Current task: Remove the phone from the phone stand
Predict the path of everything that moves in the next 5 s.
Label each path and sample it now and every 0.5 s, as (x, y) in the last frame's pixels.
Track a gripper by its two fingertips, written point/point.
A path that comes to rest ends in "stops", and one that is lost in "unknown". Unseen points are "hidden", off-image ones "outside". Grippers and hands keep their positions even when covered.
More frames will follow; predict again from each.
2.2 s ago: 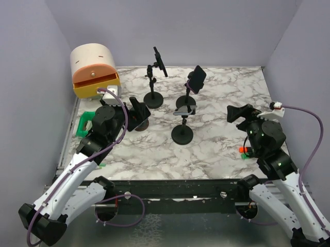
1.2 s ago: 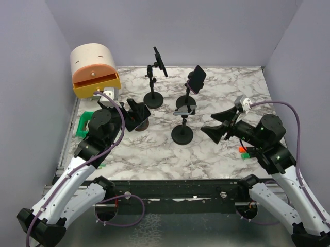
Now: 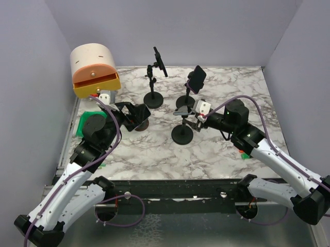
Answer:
silver phone with black screen: (185, 111) (185, 111) (188, 112) (192, 113) (200, 108) (204, 104) (202, 111) (202, 115) (202, 116) (197, 119) (192, 127)
black round-base phone stand: (183, 128) (183, 128) (184, 131) (185, 134) (187, 131) (188, 125) (186, 132) (185, 135) (184, 134) (179, 137) (175, 143)
robot's left gripper: (126, 102)/(145, 104) (126, 102)/(145, 104) (126, 102)/(145, 104) (127, 102)/(145, 104) (128, 102)/(146, 104) (162, 111)/(173, 121) (185, 112)/(192, 126) (193, 115)/(197, 122) (197, 120)/(197, 120) (193, 124)/(193, 124) (188, 133)/(188, 133)
robot's right gripper: (183, 120)/(187, 107) (180, 121)/(184, 108) (182, 115)/(183, 110) (188, 114)/(189, 113) (200, 105)/(201, 104) (200, 99)/(202, 98) (200, 103)/(202, 102) (201, 107)/(202, 106) (200, 108)/(201, 107) (188, 114)/(205, 104) (194, 137)/(203, 118)

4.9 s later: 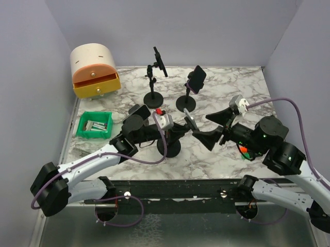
silver phone with black screen: (192, 122) (192, 143) (189, 150) (188, 150) (189, 150) (191, 143) (197, 129) (197, 127) (187, 130) (188, 134) (189, 134)
black round-base phone stand: (175, 140) (175, 154) (174, 157) (174, 156) (177, 156) (184, 149) (198, 135) (198, 135) (183, 139) (183, 145) (184, 144)
robot's left gripper: (189, 130)/(189, 130) (187, 146)/(187, 146) (185, 152)/(185, 152) (184, 151)/(184, 151) (184, 150)/(184, 150) (182, 130)/(181, 156) (166, 119)/(175, 141) (170, 123)/(179, 142) (161, 120)/(170, 139) (167, 126)/(168, 127) (174, 144)/(174, 144)
robot's right gripper: (193, 132)/(205, 116) (191, 148)/(195, 125) (186, 153)/(187, 130) (181, 153)/(180, 133) (179, 151)/(178, 135) (181, 150)/(182, 134) (186, 123)/(198, 114) (186, 118)/(200, 112) (177, 121)/(189, 119) (181, 123)/(192, 122) (182, 124)/(193, 122)

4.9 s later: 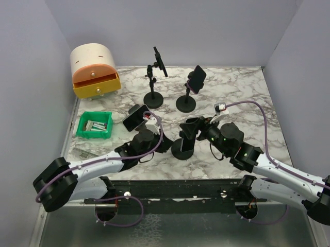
silver phone with black screen: (189, 134) (190, 135) (192, 135) (194, 135) (198, 133) (201, 132) (203, 132) stops
black round-base phone stand: (184, 144) (184, 144) (188, 144) (189, 144) (193, 143) (195, 142) stops
robot's left gripper: (174, 142)/(174, 142) (180, 148)/(180, 148) (180, 149)/(180, 149) (183, 147)/(183, 147) (186, 146)/(186, 146) (186, 145)/(186, 145) (182, 149)/(183, 149) (180, 146)/(183, 146) (176, 143)/(180, 143) (173, 138)/(178, 139) (164, 132)/(173, 134)
robot's right gripper: (182, 123)/(193, 122) (182, 124)/(194, 122) (183, 125)/(196, 122) (185, 125)/(198, 121) (187, 124)/(201, 119) (190, 123)/(205, 117) (191, 125)/(206, 119) (191, 126)/(206, 120) (189, 125)/(207, 118) (190, 126)/(208, 118) (202, 121)/(222, 116)

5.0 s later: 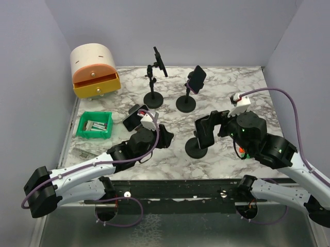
robot's left gripper: (165, 133)/(173, 134) (150, 125)/(167, 127) (151, 124)/(168, 129) (155, 126)/(171, 133) (157, 127)/(172, 135) (161, 129)/(175, 140) (176, 137)/(186, 147) (188, 133)/(196, 140) (194, 133)/(200, 139) (198, 134)/(200, 137) (198, 135)/(200, 137)
robot's right gripper: (202, 120)/(222, 116) (198, 126)/(217, 120) (193, 126)/(212, 119) (192, 126)/(211, 120) stops

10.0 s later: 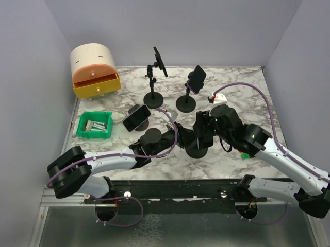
silver phone with black screen: (204, 132) (203, 133) (200, 134) (200, 137) (201, 139) (198, 143) (200, 136) (197, 131) (188, 126) (188, 120) (188, 119)
black round-base phone stand: (197, 143) (196, 144) (195, 145) (194, 146) stops
robot's left gripper: (197, 132)/(200, 134) (195, 133)/(197, 134) (191, 134)/(193, 135) (192, 136)/(193, 137) (193, 137)/(194, 138) (193, 137)/(195, 138) (187, 135)/(195, 141) (159, 121)/(171, 129) (181, 121)/(191, 134) (184, 128)/(188, 134) (186, 128)/(186, 128)
robot's right gripper: (194, 126)/(209, 123) (194, 126)/(209, 123) (193, 127)/(207, 125) (194, 129)/(207, 127) (195, 133)/(207, 129) (193, 136)/(204, 131) (194, 129)/(204, 123) (192, 123)/(202, 117) (182, 116)/(193, 112) (181, 113)/(192, 110) (181, 112)/(193, 109)

